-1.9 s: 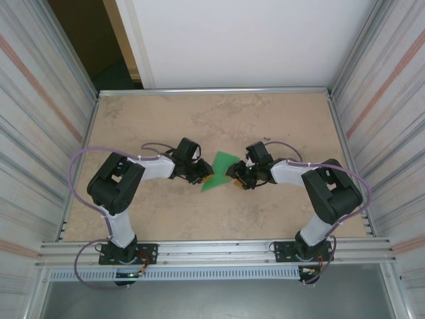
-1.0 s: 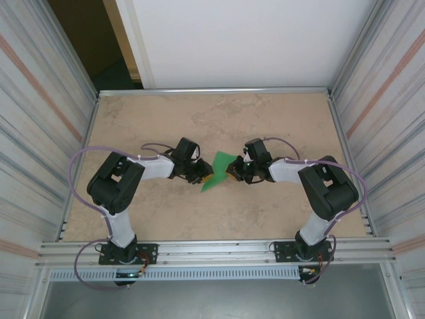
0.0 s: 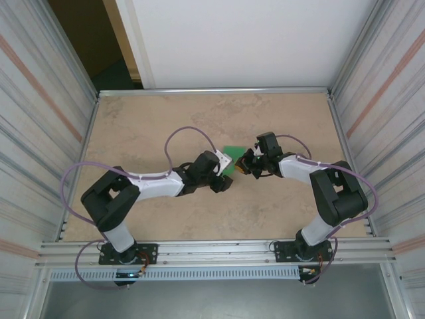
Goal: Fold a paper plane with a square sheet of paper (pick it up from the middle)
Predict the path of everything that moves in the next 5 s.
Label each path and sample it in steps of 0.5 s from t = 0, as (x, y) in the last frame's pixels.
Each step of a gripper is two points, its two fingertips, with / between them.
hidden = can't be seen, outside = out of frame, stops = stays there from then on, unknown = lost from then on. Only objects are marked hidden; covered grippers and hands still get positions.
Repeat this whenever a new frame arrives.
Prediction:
green folded paper: (229, 163) (230, 164) (232, 164) (232, 164) (233, 165) (234, 167) (237, 168) (239, 169) (239, 171) stops
robot's left gripper: (221, 172)/(230, 180) (222, 169)/(227, 176) (222, 172)/(226, 177) (223, 175)/(225, 179) (223, 174)/(226, 179) (224, 176)/(225, 177) (226, 179)/(227, 180) (226, 182)/(227, 183) (227, 183)/(228, 184) stops
robot's right gripper: (235, 165)/(235, 165) (235, 165)/(235, 165) (235, 164)/(235, 164) (235, 164)/(235, 164) (235, 165)/(235, 165) (233, 163)/(236, 168) (239, 157)/(247, 168) (246, 160)/(253, 171) (250, 162)/(258, 172) (246, 168)/(255, 178) (238, 167)/(246, 179)

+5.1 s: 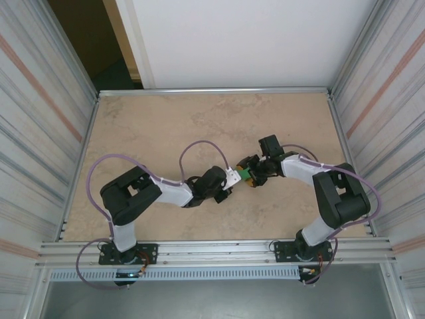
green folded paper: (238, 173) (239, 172) (239, 172) (239, 172) (238, 172) (236, 169) (233, 169) stops
robot's right gripper: (238, 169)/(245, 180) (241, 178)/(241, 178) (241, 178)/(241, 178) (240, 178)/(240, 178) (239, 168)/(247, 179) (253, 158)/(262, 169) (246, 164)/(252, 169) (233, 168)/(236, 169) (228, 166)/(230, 167) (226, 166)/(228, 167) (225, 164)/(227, 166)

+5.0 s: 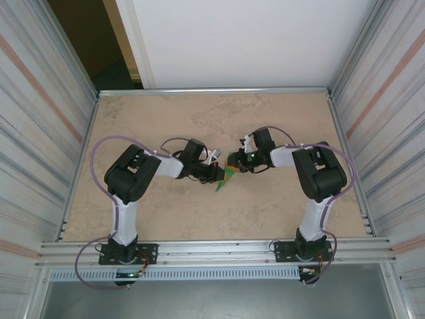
robot's right gripper: (225, 164)/(227, 166) (229, 170)/(231, 171) (226, 168)/(228, 169) (225, 168)/(227, 170) (225, 168)/(227, 170) (227, 162)/(230, 163) (233, 165)/(242, 167) (230, 166)/(242, 167) (229, 167)/(243, 168) (228, 167)/(243, 167) (231, 166)/(236, 167)

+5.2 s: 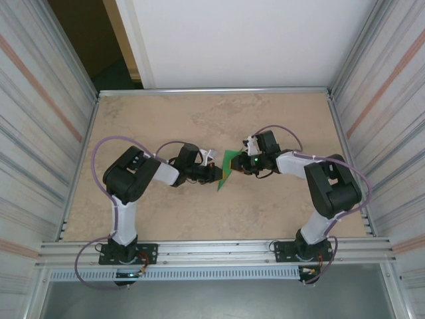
robot's left gripper: (224, 179)/(224, 179) (224, 178)/(224, 178) (224, 178)/(224, 178) (224, 177)/(224, 177) (219, 178)/(222, 177) (216, 184)/(220, 183) (219, 183)/(225, 182) (220, 183)/(225, 181) (223, 182)/(227, 181) stops
robot's right gripper: (229, 167)/(232, 168) (225, 166)/(227, 167) (224, 165)/(226, 166) (223, 165)/(225, 166) (223, 165)/(225, 166) (222, 165)/(225, 167) (222, 165)/(225, 167) (222, 165)/(225, 167) (222, 165)/(225, 167) (222, 165)/(225, 166) (225, 157)/(229, 159)

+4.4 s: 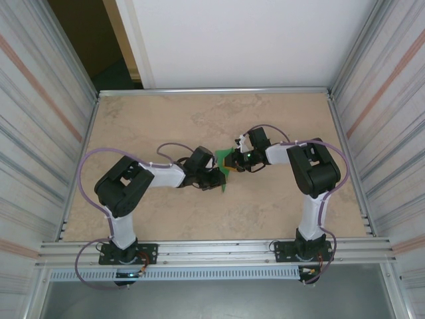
robot's left gripper: (223, 184)/(226, 183) (224, 184)/(224, 184) (224, 184)/(224, 184) (224, 184)/(224, 184) (224, 184)/(224, 184) (224, 184)/(224, 184) (224, 184)/(224, 184) (224, 184)/(226, 183) (220, 185)/(223, 183) (223, 175)/(224, 175) (226, 176)/(227, 176)
robot's right gripper: (222, 165)/(225, 167) (224, 155)/(228, 157) (225, 167)/(228, 169) (220, 168)/(224, 169) (219, 169)/(222, 171) (233, 159)/(241, 160) (226, 158)/(238, 158) (225, 161)/(238, 158) stops

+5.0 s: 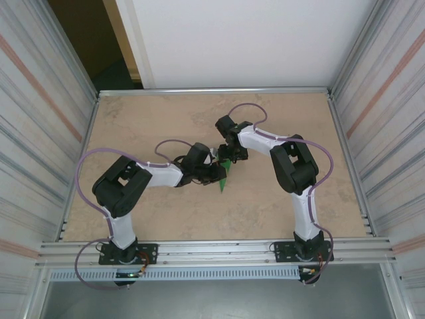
robot's left gripper: (226, 176)/(227, 176) (224, 178)/(225, 178) (223, 180)/(223, 180) (223, 180)/(223, 180) (223, 180)/(223, 180) (223, 181)/(223, 181) (213, 186)/(216, 184) (215, 187)/(217, 187) (217, 188)/(218, 188) stops
robot's right gripper: (225, 162)/(239, 160) (225, 162)/(239, 160) (224, 161)/(239, 159) (231, 156)/(243, 158) (223, 168)/(225, 168) (221, 169)/(222, 169) (219, 171)/(222, 171) (218, 171)/(222, 172) (218, 170)/(223, 171) (230, 161)/(241, 163) (235, 166)/(247, 169)

